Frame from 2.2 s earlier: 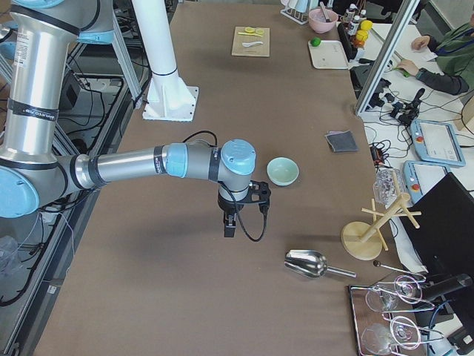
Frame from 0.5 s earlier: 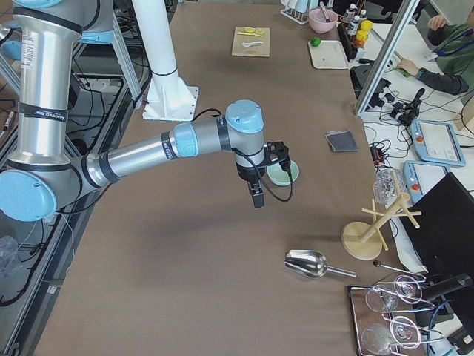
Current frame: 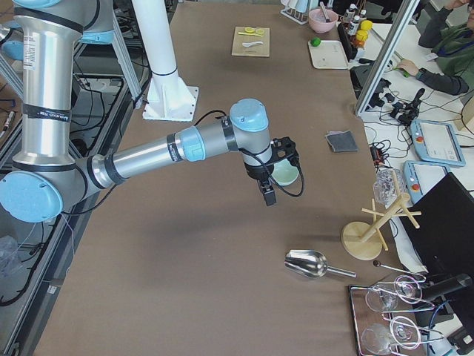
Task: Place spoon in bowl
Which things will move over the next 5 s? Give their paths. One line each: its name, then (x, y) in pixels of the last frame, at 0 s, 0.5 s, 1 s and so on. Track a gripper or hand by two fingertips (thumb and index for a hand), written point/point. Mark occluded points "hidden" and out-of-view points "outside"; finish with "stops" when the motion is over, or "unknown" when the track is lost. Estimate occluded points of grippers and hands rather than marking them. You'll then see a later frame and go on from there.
light green bowl: (283, 171) (283, 171) (283, 171) (283, 169) (282, 160) (282, 151) (278, 136) (271, 116) (265, 99) hidden hidden
hand on the right: (464, 4)/(469, 1) (465, 8)/(470, 5) (464, 11)/(469, 9) (462, 13)/(467, 12) stops
robot's left gripper: outside outside outside outside outside outside outside outside outside/(281, 2) outside/(278, 5) (262, 12)/(262, 16)
robot's right gripper: (262, 181)/(270, 203) (277, 178)/(283, 200) (286, 173)/(288, 193) (284, 174)/(283, 192) (282, 177)/(280, 190) (283, 170)/(283, 171) (284, 138)/(284, 139) (271, 111)/(270, 112) (265, 104)/(263, 107) (280, 95)/(275, 108) (298, 118)/(297, 135)

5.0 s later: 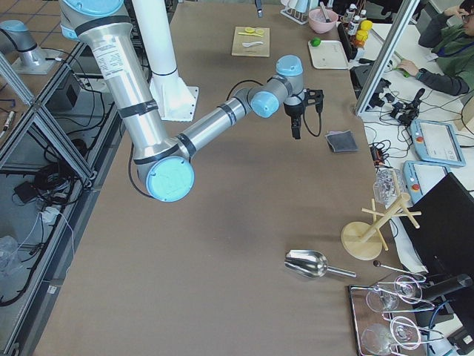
white spoon: (252, 44) (252, 44) (252, 44) (252, 44) (252, 44) (253, 45) (267, 56) (268, 69) (266, 83) (266, 91) (269, 95)
robot's left gripper: (260, 13)/(261, 17) (253, 24)/(257, 27) (254, 34)/(258, 38) (255, 39)/(257, 42) (255, 42)/(256, 44) (256, 44)/(257, 45) (270, 55)/(270, 56) (276, 74)/(278, 74) (272, 87)/(273, 88) (266, 90)/(269, 92) (265, 84)/(270, 88)
robot's right gripper: (298, 121)/(298, 138) (297, 150)/(300, 170) (294, 159)/(297, 181) (293, 160)/(296, 182) (293, 161)/(296, 182) (293, 160)/(296, 182) (293, 161)/(295, 183) (291, 162)/(294, 184) stops

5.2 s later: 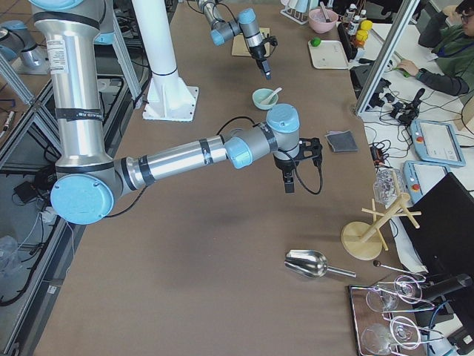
robot's left gripper: (264, 77)/(268, 81) (268, 44)/(269, 52) (278, 9)/(275, 18) outside/(272, 4) outside outside stops
robot's right gripper: (288, 169)/(290, 191) (272, 197)/(275, 220) (262, 219)/(265, 242) (262, 204)/(265, 227) (246, 225)/(249, 250) (244, 238)/(247, 264) (244, 239)/(247, 266) (244, 239)/(247, 265) (244, 239)/(247, 265) (245, 237)/(248, 263) (245, 235)/(249, 261)

